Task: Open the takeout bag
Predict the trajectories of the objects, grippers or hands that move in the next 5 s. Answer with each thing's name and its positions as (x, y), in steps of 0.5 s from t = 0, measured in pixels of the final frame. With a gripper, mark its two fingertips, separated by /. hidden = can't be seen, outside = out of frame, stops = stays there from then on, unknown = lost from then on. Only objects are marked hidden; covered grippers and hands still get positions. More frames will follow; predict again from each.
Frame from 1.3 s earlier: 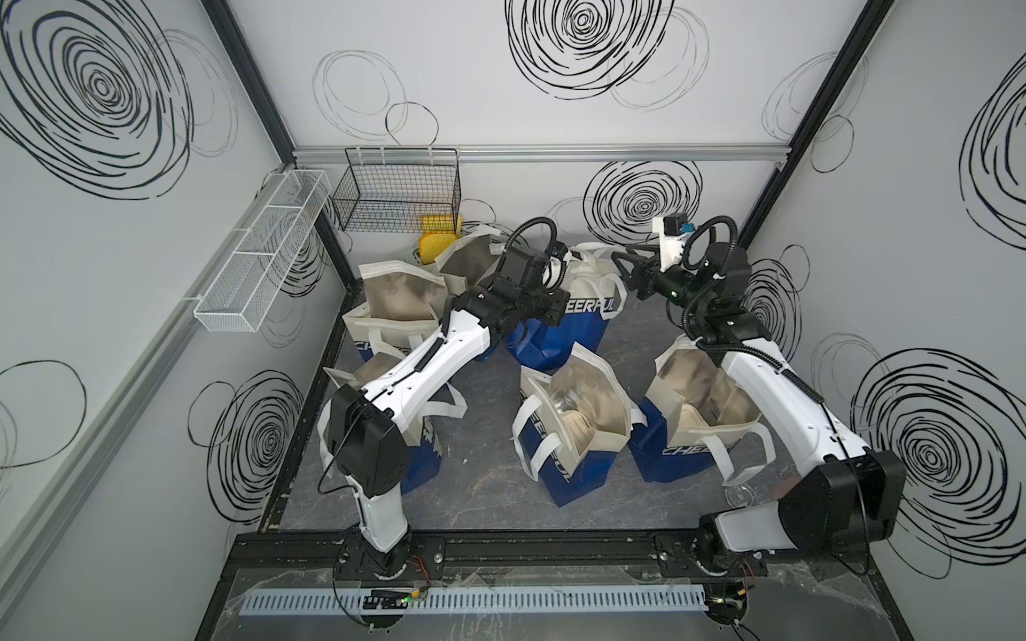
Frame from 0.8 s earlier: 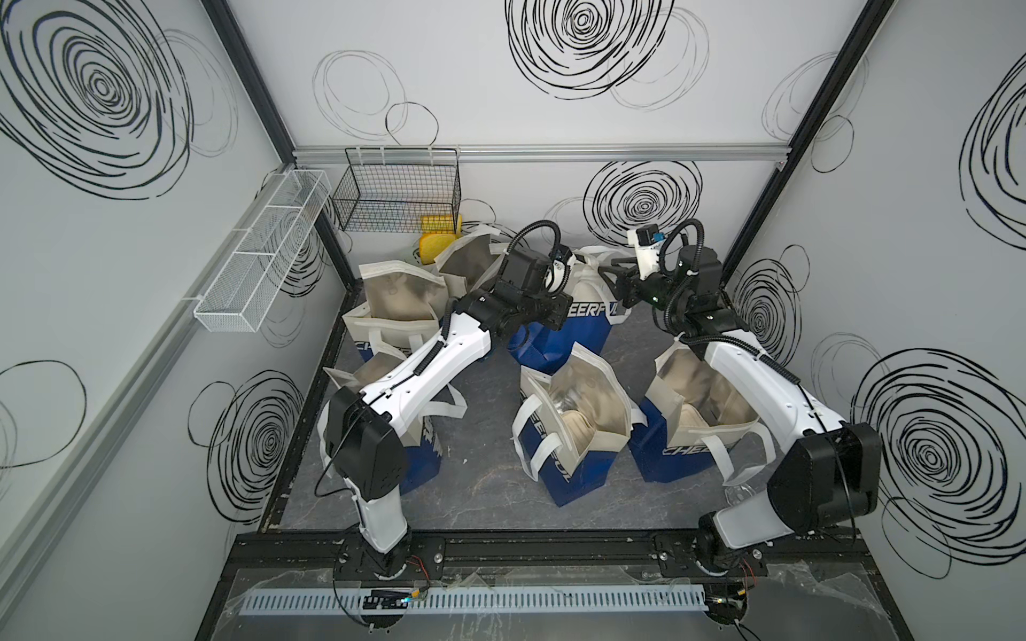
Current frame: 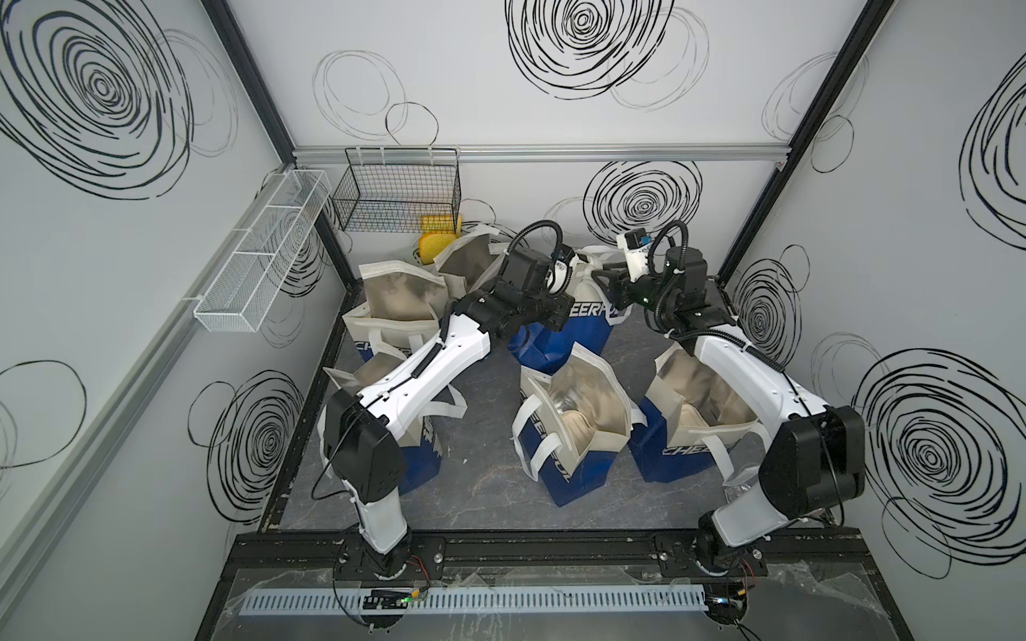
blue and cream takeout bag: (567, 314) (570, 316) (573, 319) (576, 319) (580, 313) (584, 311) (587, 311) (590, 311) (602, 323) (599, 324) (592, 326)
left gripper: (575, 296)/(574, 303) (576, 303)/(574, 309) (577, 309)/(575, 314) (577, 315)/(575, 320) (574, 318)/(573, 323) (575, 319)/(575, 324) (579, 318)/(579, 324) (583, 317)/(583, 324) (585, 319)/(585, 325) (585, 311)/(585, 318) (575, 298)/(574, 304)
right gripper: (590, 274)/(604, 298) (595, 276)/(606, 295) (600, 279)/(608, 292) (606, 278)/(611, 287) (615, 265)/(618, 272) (615, 262)/(617, 268) (610, 266)/(613, 272) (604, 269)/(608, 276) (606, 277)/(609, 284) (596, 278)/(599, 284) (591, 279)/(595, 293)

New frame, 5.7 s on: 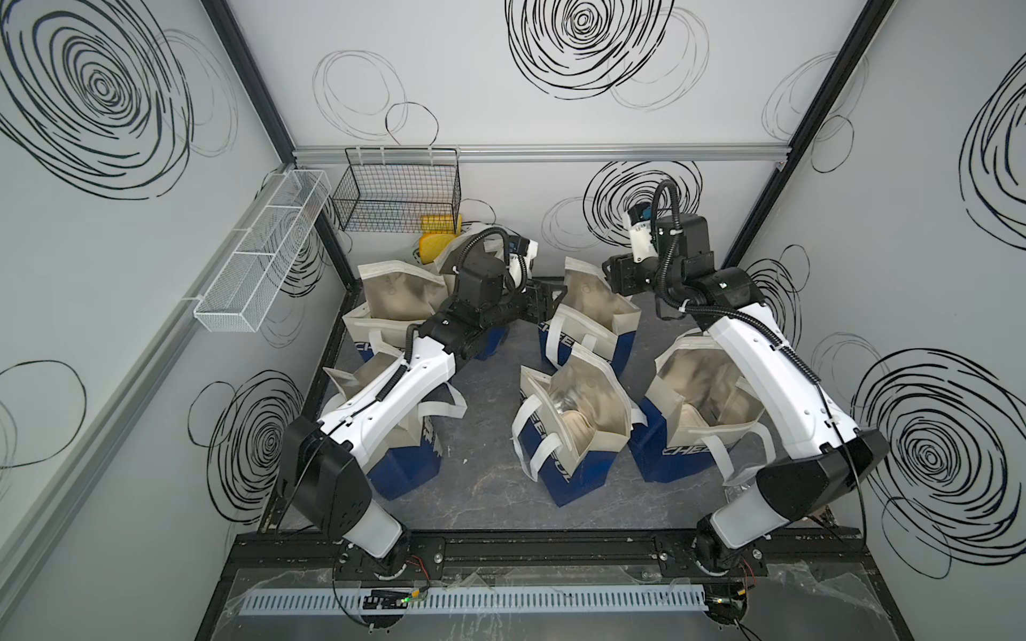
blue and cream takeout bag: (697, 413) (697, 413) (697, 413) (697, 413) (699, 418) (702, 422) (710, 420) (714, 422) (700, 431) (674, 444) (657, 450)
blue and cream takeout bag: (575, 425) (575, 425) (575, 425) (575, 425) (575, 425) (575, 425) (575, 425) (575, 425) (563, 425) (543, 426) (531, 426)
blue and cream takeout bag: (388, 423) (388, 423) (388, 423) (388, 423) (388, 423) (400, 426) (417, 429) (421, 431) (425, 432) (431, 433) (439, 444)
left gripper: (566, 279)/(564, 298) (539, 282)/(534, 300) (412, 284)/(418, 317) (350, 313)/(358, 338) (333, 319)/(348, 340) (347, 337)/(366, 356) (373, 341)/(393, 357) (378, 343)/(398, 358) (383, 348)/(402, 361) (391, 353)/(410, 364) (401, 367)/(422, 377)
right gripper: (603, 264)/(609, 287) (632, 261)/(636, 288) (753, 253)/(737, 284) (773, 300)/(758, 325) (763, 345)/(749, 361) (717, 326)/(713, 346) (694, 293)/(699, 320) (730, 303)/(724, 326) (731, 318)/(722, 340) (700, 331)/(695, 355) (686, 330)/(685, 357)

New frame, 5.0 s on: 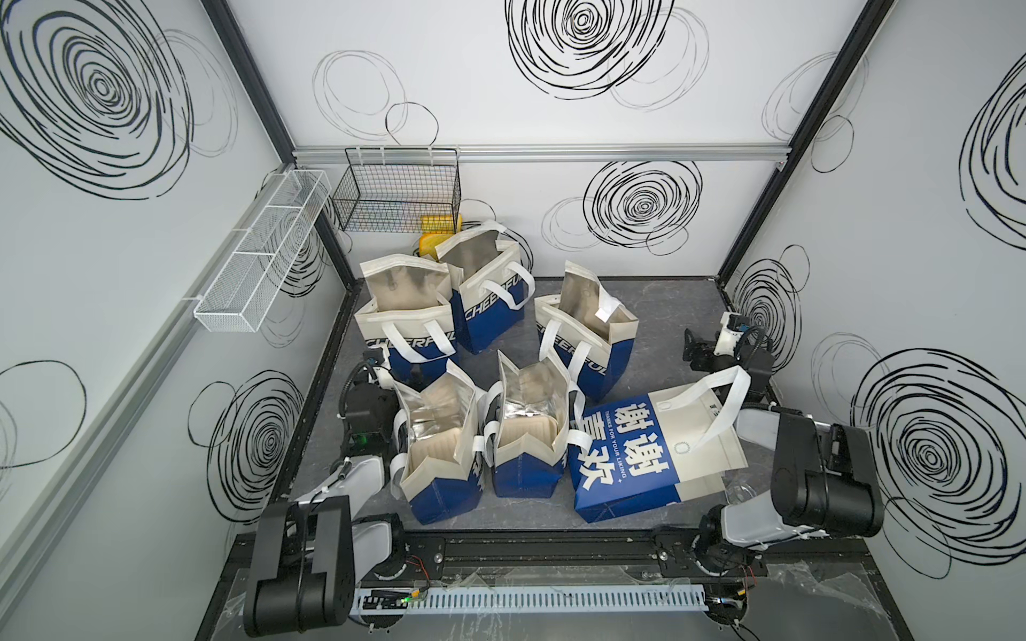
blue and cream takeout bag: (657, 450) (662, 452) (673, 456) (672, 456) (672, 455) (665, 457) (657, 459) (654, 459) (645, 461) (669, 440) (717, 403)
blue and cream takeout bag: (531, 426) (535, 426) (544, 423) (548, 422) (552, 422) (547, 423) (539, 425) (534, 426) (525, 426) (532, 424) (540, 424)
blue and cream takeout bag: (439, 444) (445, 449) (452, 452) (456, 457) (459, 462) (456, 461) (451, 458) stops
left gripper: (401, 367)/(422, 377) (404, 370)/(426, 380) (412, 372)/(434, 385) (419, 378)/(440, 391) (427, 383)/(446, 396) (425, 376)/(443, 392) (422, 366)/(438, 386) (421, 362)/(437, 383) (424, 362)/(440, 383) stops
right gripper: (686, 330)/(685, 357) (679, 294)/(677, 324) (674, 295)/(677, 328) (714, 323)/(725, 359) (755, 352)/(774, 390) (743, 374)/(765, 410) (717, 395)/(741, 427) (702, 407)/(725, 431) (695, 418)/(708, 429) (724, 393)/(730, 399) (736, 342)/(740, 349)

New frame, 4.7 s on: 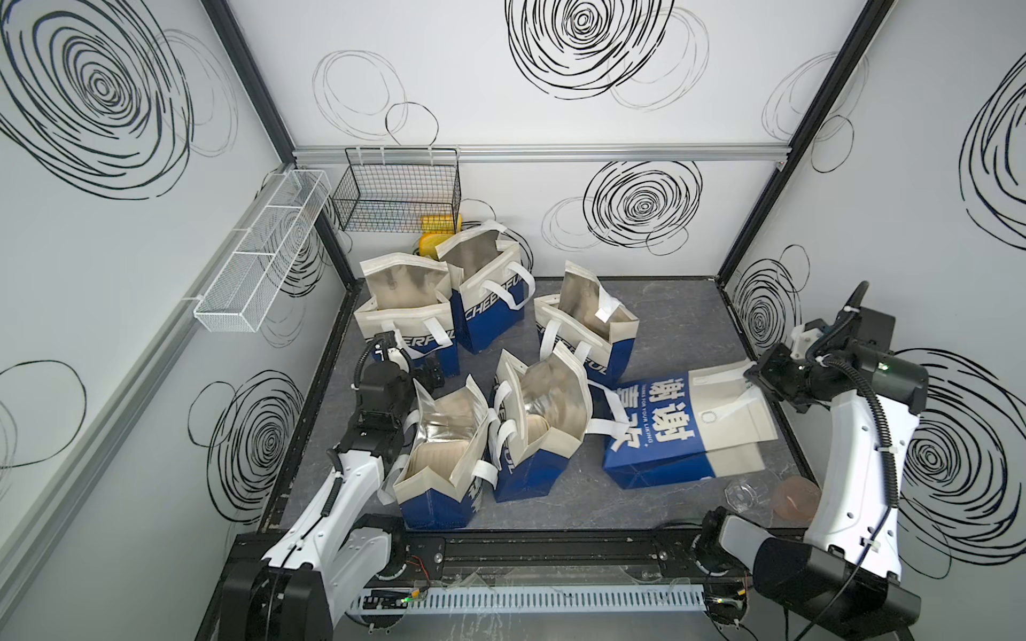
blue and cream takeout bag: (689, 425) (735, 389) (705, 337) (678, 301) (686, 303) (691, 302) stops
left gripper: (428, 356)/(444, 378) (432, 361)/(448, 384) (433, 362)/(449, 386) (431, 369)/(447, 391) (425, 364)/(438, 388) (403, 341)/(416, 366) (380, 328)/(395, 353) (365, 353)/(381, 375) (380, 371)/(396, 389) (390, 387)/(408, 398) (393, 393)/(410, 401)
right gripper: (745, 372)/(750, 378) (729, 322)/(733, 329) (688, 274)/(691, 280) (654, 250)/(656, 256) (648, 236)/(648, 256) (679, 220)/(674, 247) (718, 221)/(710, 250) (769, 286)/(756, 311) (723, 357)/(713, 377) (682, 371)/(676, 392) (675, 370)/(669, 394)

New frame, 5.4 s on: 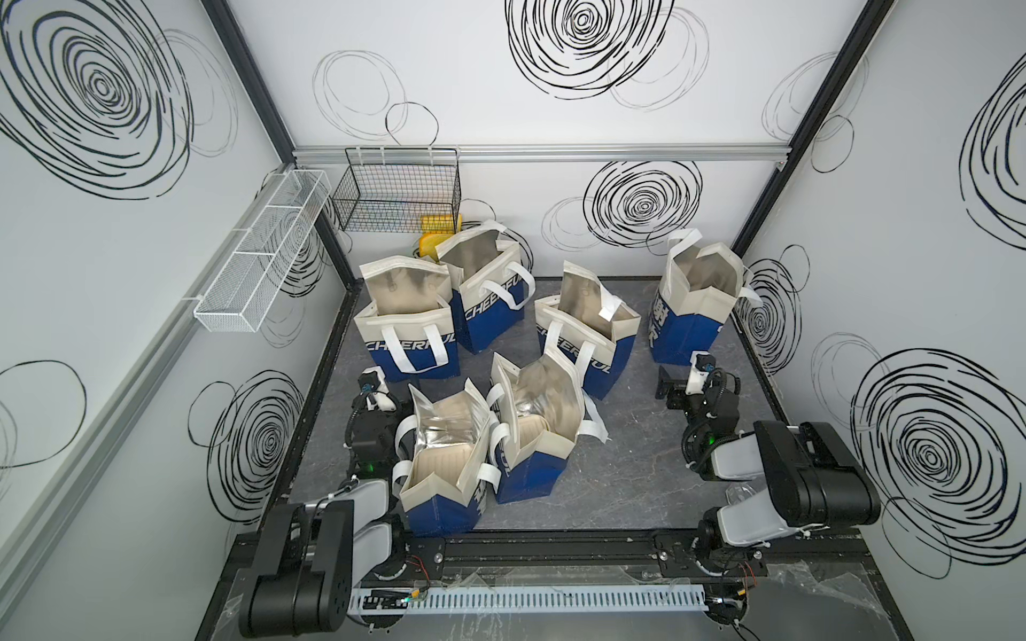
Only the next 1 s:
left gripper: (401, 386)/(420, 394) (415, 380)/(436, 386) (422, 380)/(441, 386)

